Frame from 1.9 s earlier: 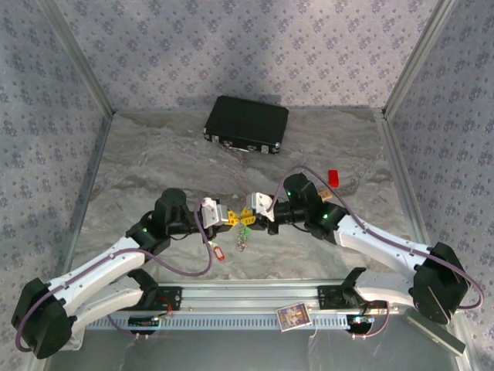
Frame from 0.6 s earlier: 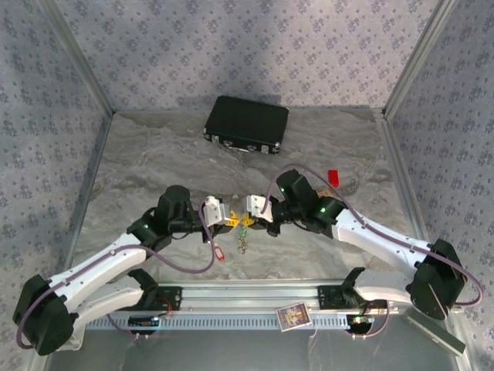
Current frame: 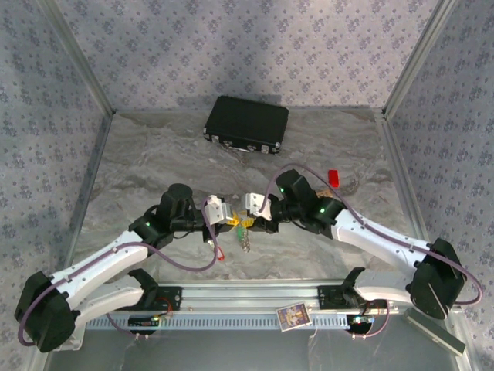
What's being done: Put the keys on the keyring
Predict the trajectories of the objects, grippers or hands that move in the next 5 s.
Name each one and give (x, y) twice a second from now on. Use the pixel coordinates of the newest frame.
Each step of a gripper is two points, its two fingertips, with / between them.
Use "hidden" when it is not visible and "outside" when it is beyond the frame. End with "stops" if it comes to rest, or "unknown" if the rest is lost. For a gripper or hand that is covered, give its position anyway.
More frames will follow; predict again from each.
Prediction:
metal keyring with small rings: (245, 237) (239, 226) (212, 199) (209, 196) (210, 196) (210, 196) (212, 199) (214, 202) stops
key with green tag: (239, 231) (229, 228) hidden hidden hidden hidden hidden (204, 203) stops
key with red tag: (216, 250) (216, 250) (216, 250) hidden hidden hidden hidden (251, 235) (250, 235) (249, 234) hidden
key with yellow tag: (235, 225) (230, 217) (205, 192) (202, 189) (202, 189) (203, 189) (204, 191) stops
robot's left gripper: (239, 220)/(239, 220) (231, 208)/(231, 209) (204, 186)/(204, 186) (200, 185)/(200, 185) (200, 184)/(200, 185) (201, 185)/(201, 185) (204, 187)/(204, 187) stops
robot's right gripper: (242, 223)/(243, 214) (256, 210)/(260, 203) (237, 235)/(243, 231) (205, 251)/(216, 242) (215, 254)/(223, 246) (232, 245)/(237, 241) (253, 231)/(264, 227) (254, 229)/(262, 230) (254, 233)/(260, 233) (254, 231)/(255, 231) (251, 230)/(251, 230)

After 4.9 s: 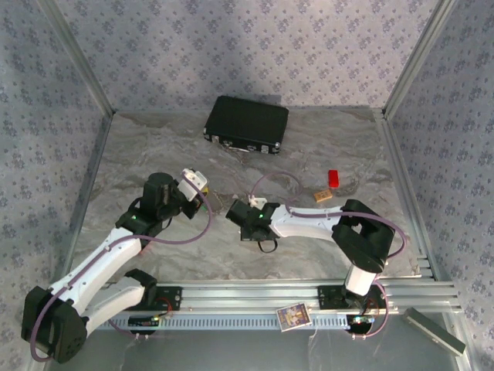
metal keyring with small rings: (215, 202) (215, 202) (216, 202) (224, 213) (232, 224) (239, 233) stops
key with green tag: (204, 204) (204, 204) (205, 205) (216, 211) (228, 218) (238, 224) stops
key with red tag: hidden hidden hidden hidden hidden (249, 215) (245, 220) stops
key with yellow tag: (205, 192) (206, 192) (207, 193) (215, 203) (223, 213) (230, 221) stops
robot's left gripper: (206, 188)/(206, 188) (206, 189)/(206, 189) (206, 189)/(206, 189) (206, 189)/(206, 189) (218, 200)/(218, 200) (233, 217)/(233, 217) (235, 215)/(235, 215) (236, 217)/(236, 217) (236, 217)/(236, 217) (236, 216)/(236, 216) (235, 211)/(235, 212)
robot's right gripper: (254, 231)/(255, 231) (248, 232)/(253, 232) (250, 233)/(251, 232) (253, 228)/(253, 228) (260, 201)/(260, 201) (251, 209)/(251, 209) (245, 214)/(246, 214) (240, 216)/(240, 216) (239, 214)/(239, 214) (240, 212)/(240, 212) (239, 209)/(241, 206)

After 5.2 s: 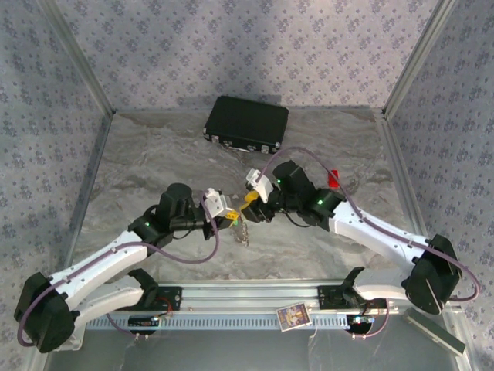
metal keyring with small rings: (242, 232) (245, 236) (244, 237) (243, 238) (242, 238) (240, 238) (240, 237) (243, 238) (245, 239) (245, 240) (249, 240)
key with green tag: (236, 223) (244, 224) (244, 225) (243, 227) (241, 228) (239, 229) (241, 228) (240, 230) (240, 232) (252, 235) (254, 234)
key with red tag: (243, 224) (247, 230) (246, 231) (246, 231) (245, 232) (244, 233) (244, 231) (247, 232) stops
robot's left gripper: (237, 215)/(237, 215) (240, 220)/(240, 220) (241, 221)/(241, 221) (241, 221)/(241, 221) (242, 222)/(242, 222) (243, 220)/(243, 220) (244, 220)/(244, 220) (243, 221)/(244, 223) (244, 223)/(244, 224) (244, 222)/(244, 222) (242, 219)/(243, 224)
robot's right gripper: (241, 209)/(246, 200) (254, 226)/(256, 217) (249, 228)/(250, 221) (247, 225)/(247, 223) (247, 223)/(247, 223) (246, 226)/(247, 219) (245, 222)/(245, 220) (248, 223)/(248, 223) (248, 227)/(248, 218) (246, 220)/(246, 220) (247, 222)/(247, 222)

